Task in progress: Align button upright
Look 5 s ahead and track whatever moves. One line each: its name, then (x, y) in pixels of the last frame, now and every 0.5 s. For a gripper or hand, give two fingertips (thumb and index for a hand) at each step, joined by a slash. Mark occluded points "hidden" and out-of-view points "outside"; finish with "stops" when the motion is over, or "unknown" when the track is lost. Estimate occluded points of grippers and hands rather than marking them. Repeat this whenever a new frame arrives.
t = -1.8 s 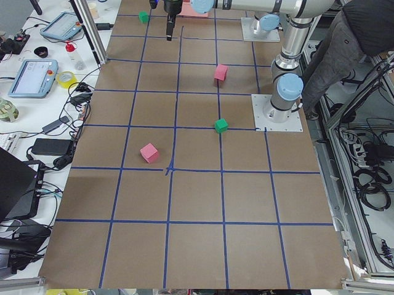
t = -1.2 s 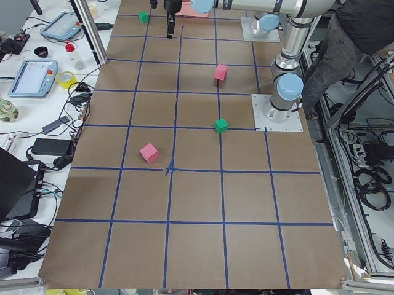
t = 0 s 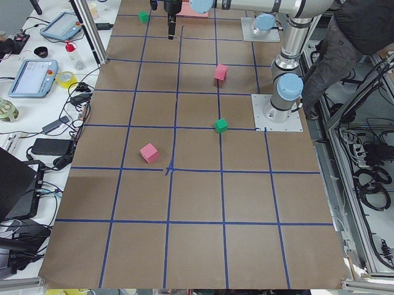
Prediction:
robot's right gripper: outside outside outside outside outside (188, 5)/outside (189, 7)/(190, 1) stops

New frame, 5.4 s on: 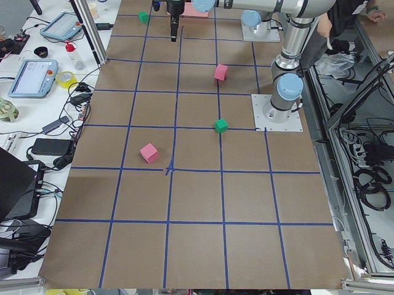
hand on the left: (329, 36)/(326, 37) (323, 55)/(319, 58) (333, 94)/(328, 98) (344, 136)/(339, 140) (364, 206)/(356, 211) (379, 261)/(371, 266) outside outside outside outside outside
robot's right gripper: (190, 9)/(191, 3) (191, 10)/(192, 4) (191, 10)/(192, 5) (191, 7)/(191, 4) (190, 0)/outside outside outside (174, 5)/(174, 1) (173, 35)/(173, 31) (177, 56)/(177, 52) (179, 64)/(178, 60)

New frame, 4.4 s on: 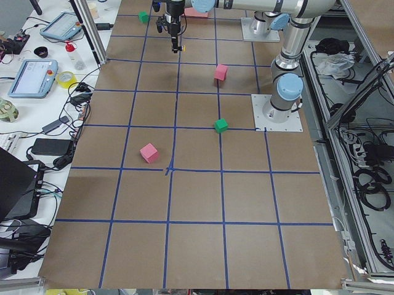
yellow-capped push button: (179, 49) (180, 53) (182, 57) (183, 61) stops
robot's left gripper: (174, 43)/(175, 30) (174, 43)/(175, 31) (174, 43)/(175, 31) (174, 43)/(175, 31) (174, 43)/(175, 31) (174, 43)/(175, 31) (177, 46)/(177, 34) (180, 52)/(180, 40) (181, 58)/(179, 46) (187, 57)/(182, 47) (192, 60)/(184, 50)
robot's right gripper: (177, 53)/(176, 49) (178, 63)/(178, 59) (180, 65)/(180, 61) (181, 64)/(181, 60) (181, 63)/(180, 54) (179, 57)/(178, 48) (177, 41)/(176, 33) (182, 8)/outside outside stops

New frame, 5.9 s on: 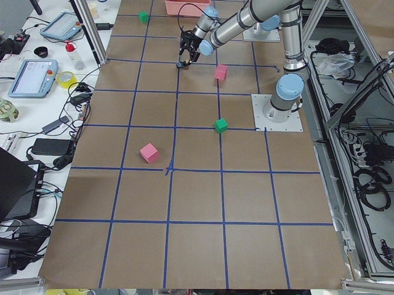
yellow-capped push button: (183, 64) (183, 64) (183, 64) (180, 61) (176, 56) (173, 52) hidden hidden hidden hidden hidden
robot's left gripper: (188, 65)/(181, 56) (187, 68)/(181, 60) (186, 68)/(183, 63) (185, 65)/(183, 61) (178, 57)/(176, 53) (177, 55)/(175, 50) (184, 51)/(180, 49) (185, 51)/(180, 49) (186, 54)/(181, 52) (183, 55)/(179, 53) (185, 57)/(175, 53)

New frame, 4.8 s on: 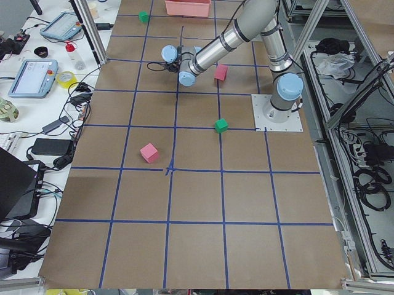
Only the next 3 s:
robot's left gripper: (183, 56)/(178, 54) (183, 53)/(170, 48) (179, 46)/(165, 39) (183, 34)/(171, 24) (189, 33)/(183, 22) (190, 43)/(188, 31) (184, 47)/(183, 34)

